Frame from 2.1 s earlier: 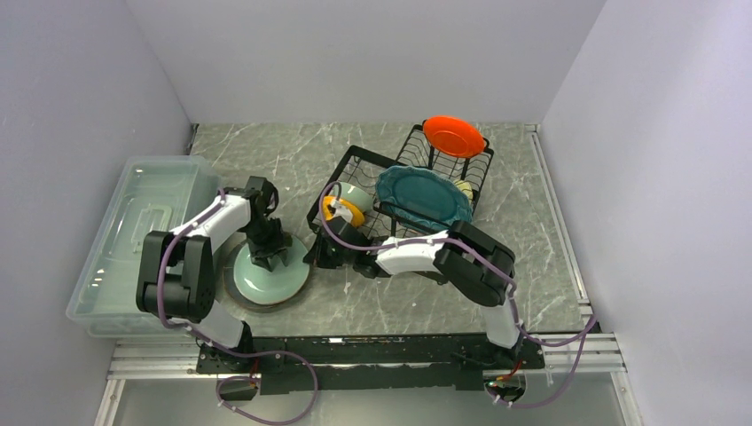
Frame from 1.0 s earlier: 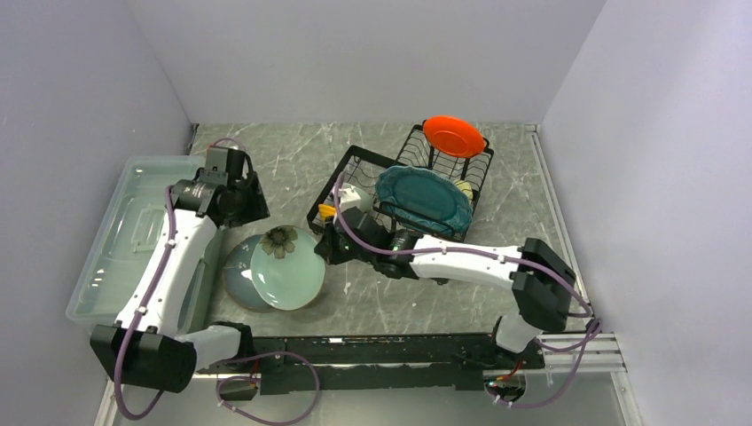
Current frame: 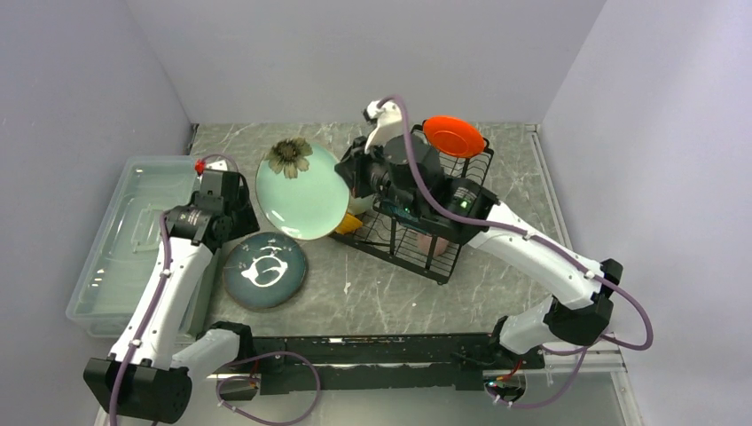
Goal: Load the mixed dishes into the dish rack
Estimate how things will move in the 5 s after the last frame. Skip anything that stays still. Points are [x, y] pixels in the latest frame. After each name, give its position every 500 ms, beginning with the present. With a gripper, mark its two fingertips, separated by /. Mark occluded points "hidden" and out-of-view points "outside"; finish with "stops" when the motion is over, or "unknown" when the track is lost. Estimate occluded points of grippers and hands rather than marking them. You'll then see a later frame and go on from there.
mint green flower plate: [302, 188] [341, 141] [381, 95] [427, 90] [450, 108] [458, 122] [451, 136] [443, 155] [441, 170] [437, 177] [432, 185]
robot's left gripper: [224, 234]/[249, 226] [237, 246]/[260, 239] [241, 243]/[264, 237] stops
robot's right gripper: [339, 164]/[340, 164] [370, 95]/[370, 95] [419, 66]/[419, 66] [467, 59]/[467, 59] [493, 80]/[494, 80] [493, 91]/[493, 91] [478, 100]/[478, 100] [463, 117]/[463, 116] [461, 134]/[461, 134] [449, 149]/[449, 149] [444, 156]/[444, 156]

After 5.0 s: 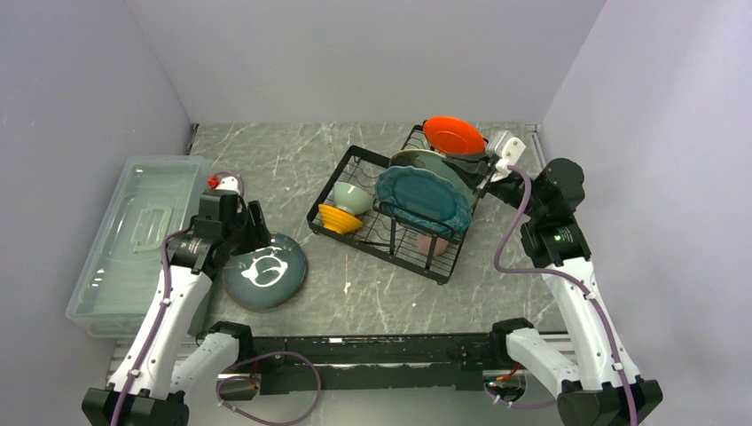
dark blue blossom plate: [266, 271] [266, 271] [266, 271] [266, 271] [266, 271] [265, 271] [264, 271] [264, 271] [262, 268] [277, 272] [310, 276]
robot's left gripper: [247, 241]/[269, 236] [247, 241]/[269, 236] [246, 241]/[270, 236] [241, 242]/[270, 235] [233, 243]/[264, 235] [220, 245]/[254, 233] [212, 245]/[247, 231] stops
robot's right gripper: [444, 156]/[444, 156] [450, 145]/[460, 134] [423, 149]/[432, 131] [324, 237]/[332, 219] [319, 278]/[335, 264] [311, 295]/[330, 287] [291, 279]/[309, 279] [289, 274]/[303, 277] [293, 273]/[293, 273] [308, 270]/[308, 270] [342, 269]/[342, 269]

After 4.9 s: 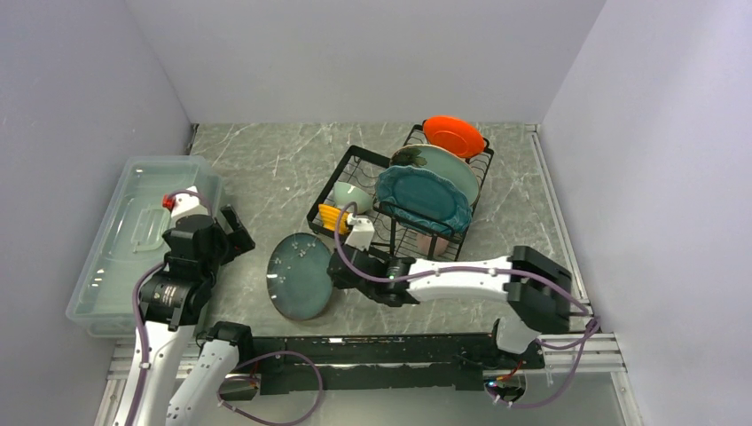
mint green flower plate: [435, 181] [435, 181] [435, 181] [435, 181] hidden hidden hidden [418, 186] stops
dark blue blossom plate: [301, 277] [337, 273] [357, 220] [377, 167] [394, 160] [404, 158] [406, 158] [410, 155] [429, 138] [441, 128] [444, 128]
teal scalloped plate: [424, 199] [424, 199] [424, 199] [424, 199] [424, 199] [424, 199] [417, 200] [406, 202] stops
robot's left gripper: [208, 246]/[244, 230] [223, 245]/[256, 232] [274, 250]/[302, 240] [324, 259]/[349, 246] [348, 246]/[368, 228] [365, 249]/[374, 240] [364, 248]/[373, 240] [341, 240]/[349, 234] [323, 227]/[323, 227] [338, 232]/[354, 220] [344, 250]/[360, 232]
robot's right gripper: [330, 269]/[331, 269] [368, 261]/[368, 261] [404, 204]/[404, 204] [424, 163]/[424, 163] [443, 158]/[443, 158] [453, 157]/[453, 157] [452, 158]/[453, 158] [456, 155]/[456, 155] [475, 141]/[476, 141] [494, 131]/[494, 131] [494, 132]/[494, 132]

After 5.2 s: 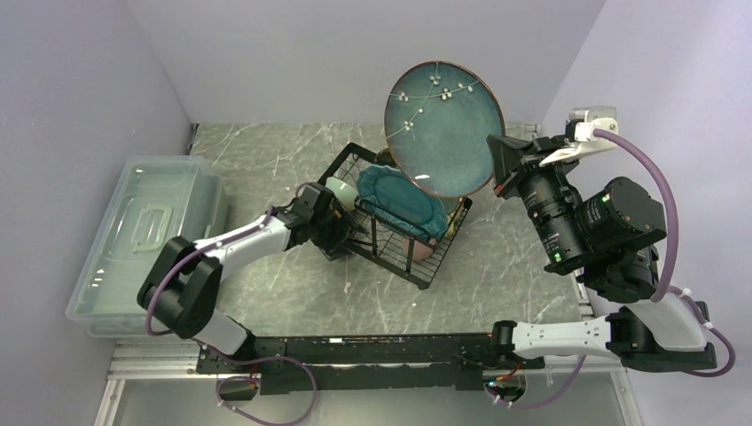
mint green flower plate: [417, 186] [417, 186] [407, 187] [381, 186] [363, 185] stops
dark blue blossom plate: [445, 129] [446, 133] [444, 131] [446, 126] [430, 128] [402, 138] [390, 157] [386, 163] stops
black wire dish rack: [392, 209] [392, 209] [388, 212] [374, 212] [363, 211] stops
teal scalloped plate: [402, 202] [402, 202] [390, 204] [359, 204] [339, 202] stops
yellow-orange bowl: [331, 213] [335, 210] [332, 204] [317, 197] [303, 195] stops
pink cup: [418, 246] [418, 246] [411, 247] [390, 248] [375, 247] stops
pale yellow mug: [448, 214] [448, 214] [442, 217] [425, 222] [413, 224] stops
robot's left gripper: [350, 252]/[367, 233] [359, 250]/[365, 242] [353, 248]/[361, 241] [326, 243]/[333, 238] [311, 235]/[318, 231] [290, 218]/[310, 210] [275, 219]/[295, 212] [272, 234]/[292, 228] [264, 243]/[286, 237] stops
robot's right gripper: [496, 133]/[496, 133] [499, 136]/[500, 136] [495, 137]/[495, 137] [499, 127]/[499, 127] [477, 123]/[478, 123] [439, 123]/[439, 123] [414, 145]/[415, 145] [410, 148]/[410, 147] [404, 156]/[404, 156] [403, 163]/[404, 163] [390, 164]/[413, 154]

